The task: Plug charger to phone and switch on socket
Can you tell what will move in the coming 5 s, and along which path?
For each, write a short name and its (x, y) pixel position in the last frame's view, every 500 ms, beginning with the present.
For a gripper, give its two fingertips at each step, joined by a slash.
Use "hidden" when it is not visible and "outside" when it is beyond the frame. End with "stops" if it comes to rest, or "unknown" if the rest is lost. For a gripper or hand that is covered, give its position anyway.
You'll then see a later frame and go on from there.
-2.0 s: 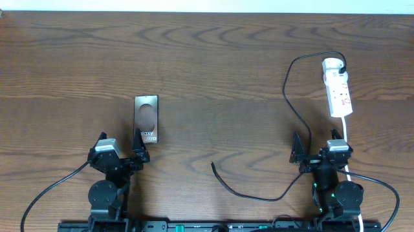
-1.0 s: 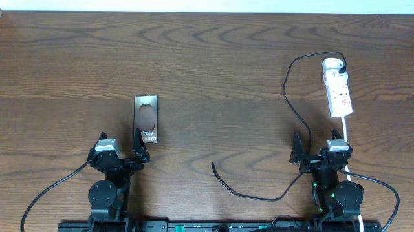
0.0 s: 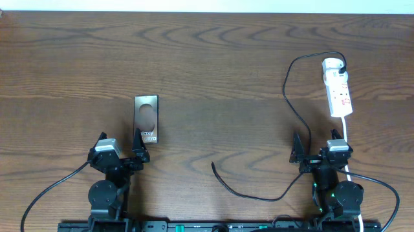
robot's left gripper: (107, 134)/(138, 130) (107, 134)/(138, 130) (107, 134)/(138, 130) (106, 115)/(139, 111) (114, 85)/(146, 85) (117, 88)/(150, 88) (120, 92)/(153, 94) (128, 107)/(158, 107) (129, 111)/(159, 111) (131, 117)/(160, 116) (132, 121)/(161, 119)

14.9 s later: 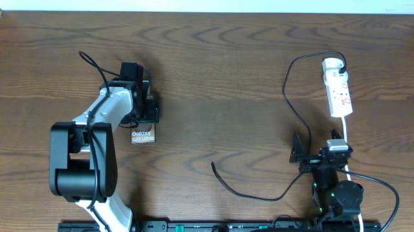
Galaxy smartphone: (143, 120) (143, 120) (143, 120) (145, 118) (146, 119) (159, 118) (177, 111) (182, 106) (185, 102) stops
robot's left gripper: (135, 119)/(156, 119) (135, 119)/(156, 119) (135, 119)/(156, 119) (137, 118)/(157, 118) (136, 118)/(157, 118) (154, 119)/(173, 116) (174, 114)/(184, 99) (182, 114)/(185, 92) stops

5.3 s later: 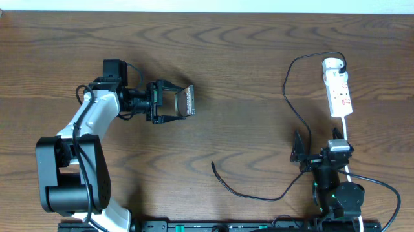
Galaxy smartphone: (184, 102) (182, 103) (185, 109) (184, 112) (184, 113) (186, 113) (188, 113) (190, 114) (193, 114) (195, 115) (197, 115)
robot's left gripper: (185, 115)/(184, 91) (183, 115)/(184, 92) (185, 120)/(187, 98) (181, 123)/(185, 101) (182, 123)/(187, 101) (178, 120)/(183, 97) (178, 122)/(182, 99) (185, 124)/(188, 102) (189, 125)/(191, 102) (191, 126)/(193, 103) (193, 127)/(196, 104)
robot's right gripper: (297, 132)/(332, 129) (291, 131)/(326, 124) (277, 102)/(307, 92) (254, 83)/(264, 73) (239, 80)/(246, 83) (221, 91)/(234, 99) (207, 100)/(223, 105) (200, 107)/(214, 109) (200, 111)/(208, 112) (199, 111)/(207, 112) (197, 114)/(204, 114)

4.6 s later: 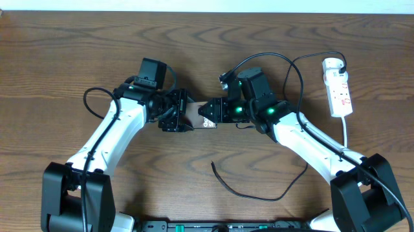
Galaxy smartphone: (197, 115) (197, 115) (197, 116) (203, 112) (221, 88) (230, 63) (224, 54) (218, 48) (213, 49) (210, 47) (206, 43)
robot's left gripper: (192, 126)/(195, 103) (193, 127)/(196, 104) (193, 127)/(196, 104) (195, 118)/(197, 105) (199, 93)/(208, 67) (202, 63)/(213, 43) (199, 50)/(209, 30) (198, 40)/(204, 17) (198, 36)/(201, 20) (196, 29)/(197, 19) (195, 25)/(196, 22)
robot's right gripper: (199, 111)/(207, 112) (197, 114)/(204, 114) (199, 114)/(202, 114) (203, 114)/(203, 114) (233, 87)/(233, 87) (241, 56)/(241, 56) (240, 43)/(240, 43) (222, 50)/(222, 50) (218, 51)/(218, 51) (215, 49)/(215, 49) (215, 46)/(215, 46)

